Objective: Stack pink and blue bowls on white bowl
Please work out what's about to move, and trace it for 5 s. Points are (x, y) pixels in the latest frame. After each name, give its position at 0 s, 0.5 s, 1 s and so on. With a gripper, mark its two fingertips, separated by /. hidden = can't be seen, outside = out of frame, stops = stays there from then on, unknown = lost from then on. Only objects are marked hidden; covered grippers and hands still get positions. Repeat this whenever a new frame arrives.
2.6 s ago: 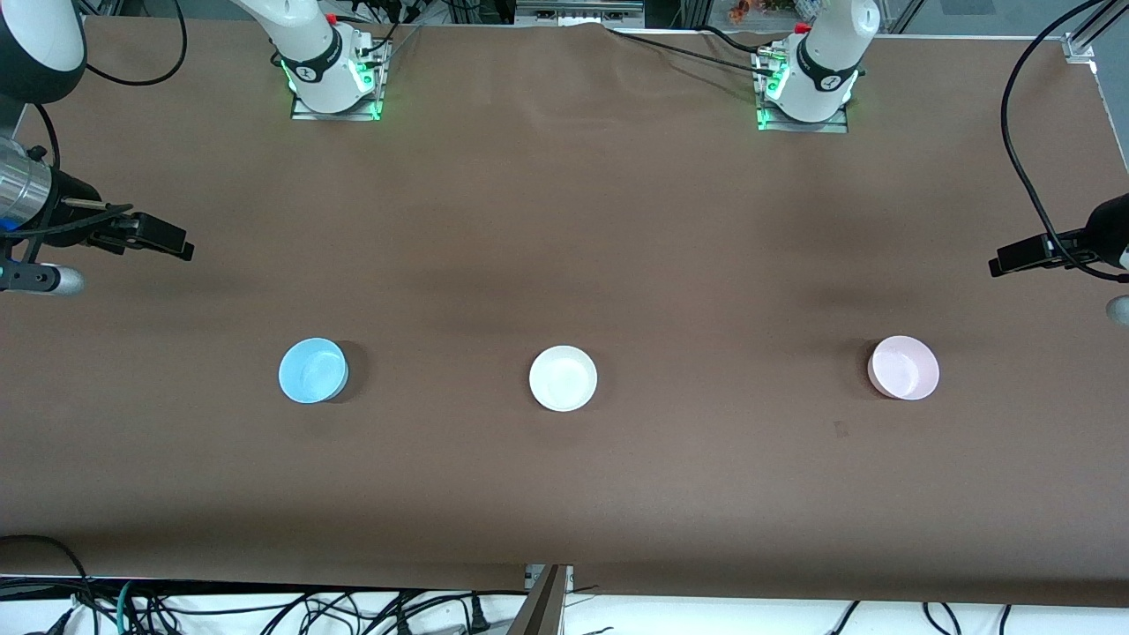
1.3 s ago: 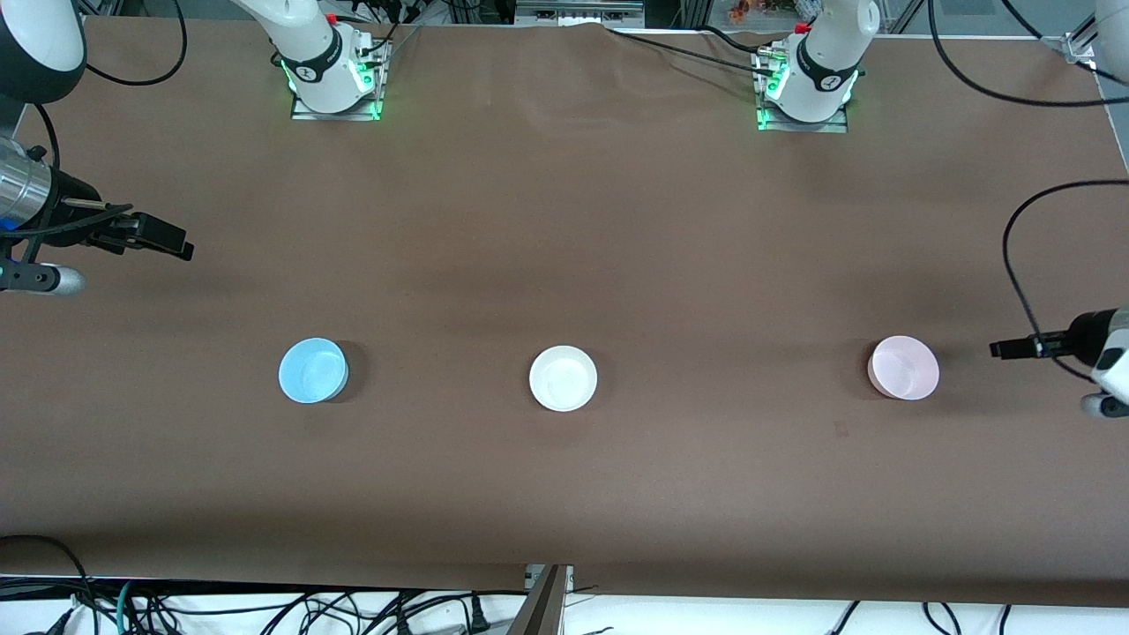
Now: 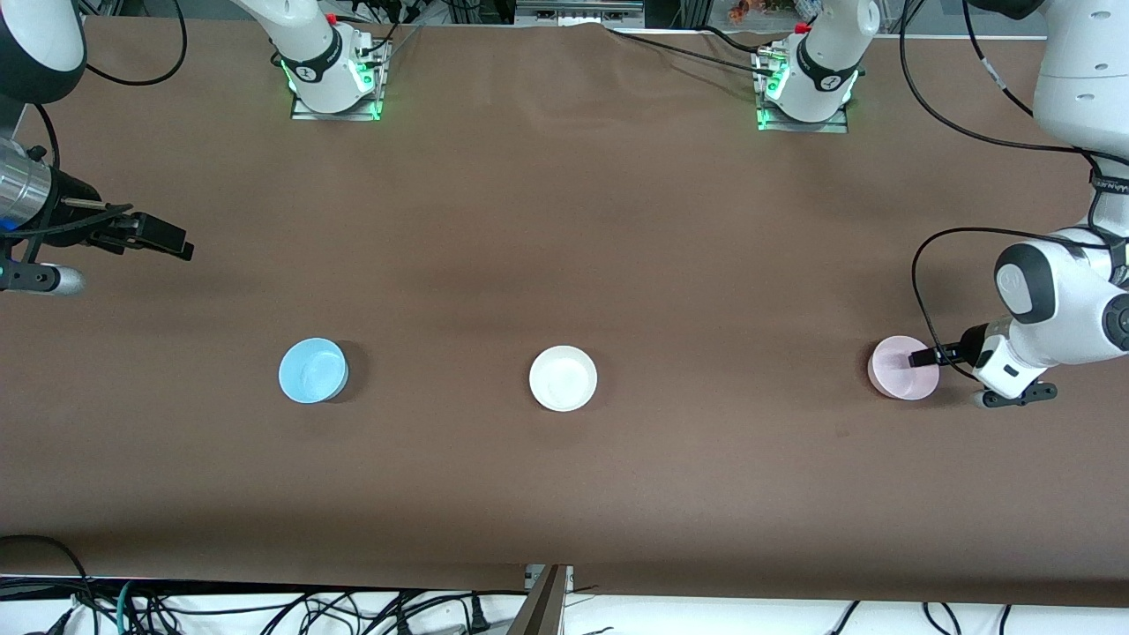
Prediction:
pink bowl: (903, 367) (903, 367) (901, 366) (869, 368) (742, 382) (606, 372) (561, 370) stops
robot's left gripper: (915, 362)/(956, 356) (925, 357)/(936, 355) (930, 357)/(932, 357) (915, 365)/(917, 364) (774, 381)/(775, 381) (613, 362)/(615, 362) (590, 361)/(591, 361) (591, 358)/(592, 358) (595, 364)/(597, 364) (589, 369)/(601, 366) (607, 373)/(653, 364)
robot's right gripper: (125, 249)/(187, 254) (125, 249)/(187, 254) (125, 249)/(187, 254) (125, 249)/(187, 254) (125, 249)/(187, 254) (126, 249)/(188, 254) (160, 289)/(220, 294) (221, 348)/(277, 350) (232, 374)/(285, 377) (222, 389)/(274, 391) (215, 396)/(266, 397)

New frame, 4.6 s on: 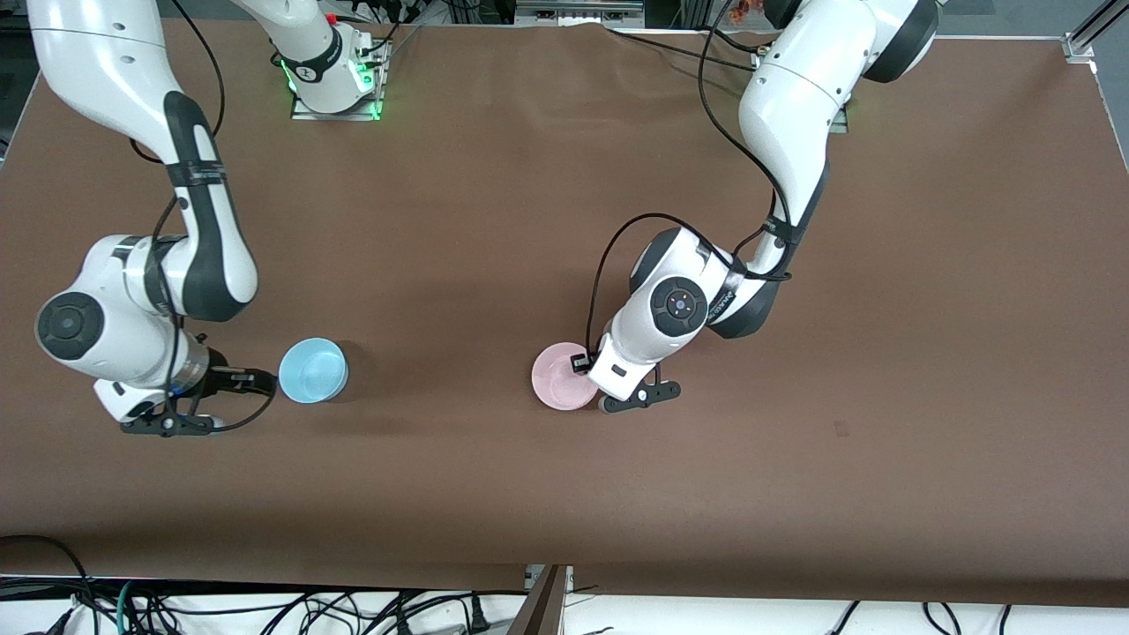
robot's left gripper: (588, 370)/(603, 366) (623, 376)/(672, 367) (858, 379)/(911, 365) (1050, 297)/(1115, 284) (1000, 269)/(1071, 266) (981, 254)/(1049, 250) (970, 251)/(1036, 248) stops
robot's right gripper: (216, 389)/(268, 391) (217, 396)/(268, 398) (232, 393)/(281, 395) (239, 386)/(287, 388) (241, 384)/(288, 386) (246, 378)/(292, 380) (255, 370)/(299, 371) (257, 368)/(297, 369) (258, 369)/(295, 370) (268, 369)/(288, 370) (274, 369)/(283, 370)

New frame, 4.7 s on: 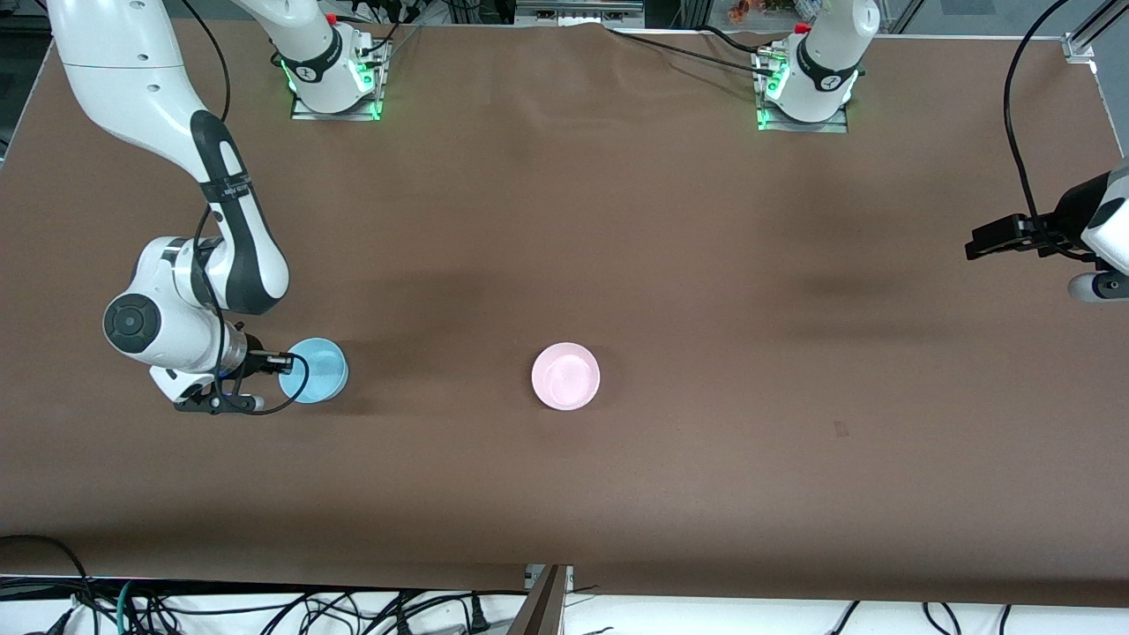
blue bowl: (314, 370) (309, 369) (317, 374) (370, 369) (422, 365) (467, 366) (508, 367) (526, 368) (543, 369) (559, 370) (562, 374)
robot's right gripper: (270, 369)/(287, 370) (278, 370)/(280, 370) (283, 374)/(284, 374) (325, 370)/(326, 370) (390, 359)/(391, 359) (438, 357)/(439, 357) (476, 357)/(478, 357) (496, 356)/(497, 357) (513, 367)/(514, 368) (529, 359)/(530, 359) (531, 365)/(532, 365)

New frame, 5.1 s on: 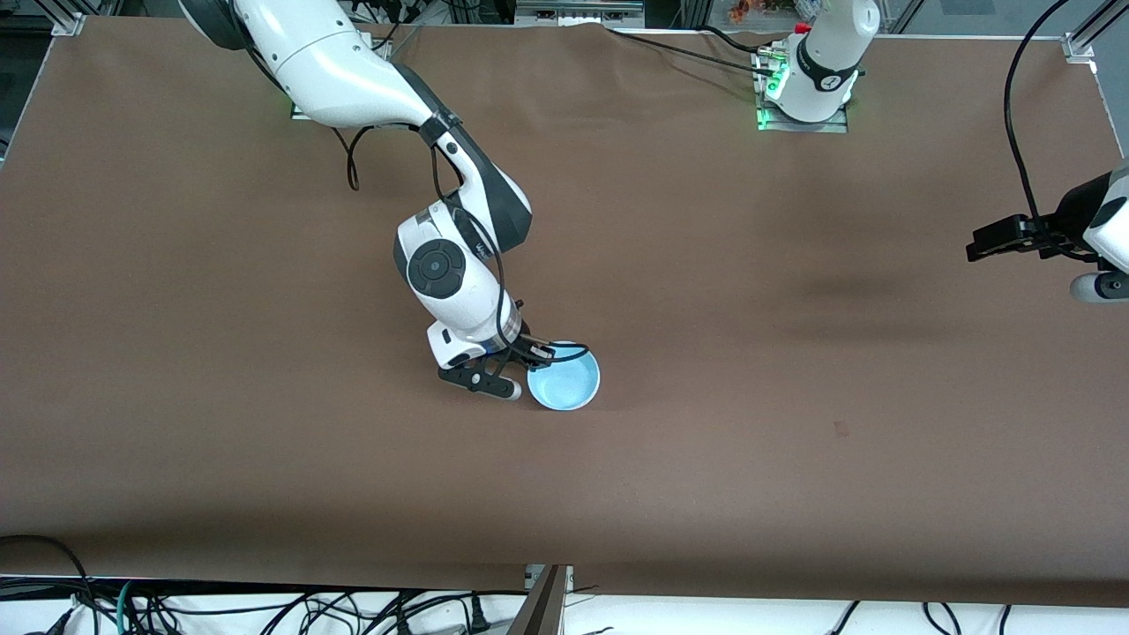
robot's right gripper: (532, 366)/(533, 367) (533, 369)/(534, 369) (533, 369)/(534, 369) (533, 369)/(534, 369) (522, 370)/(540, 376) (509, 380)/(530, 388) (444, 376)/(467, 384) (296, 342)/(326, 346) (161, 310)/(205, 312) (63, 284)/(134, 291) (76, 286)/(146, 291)

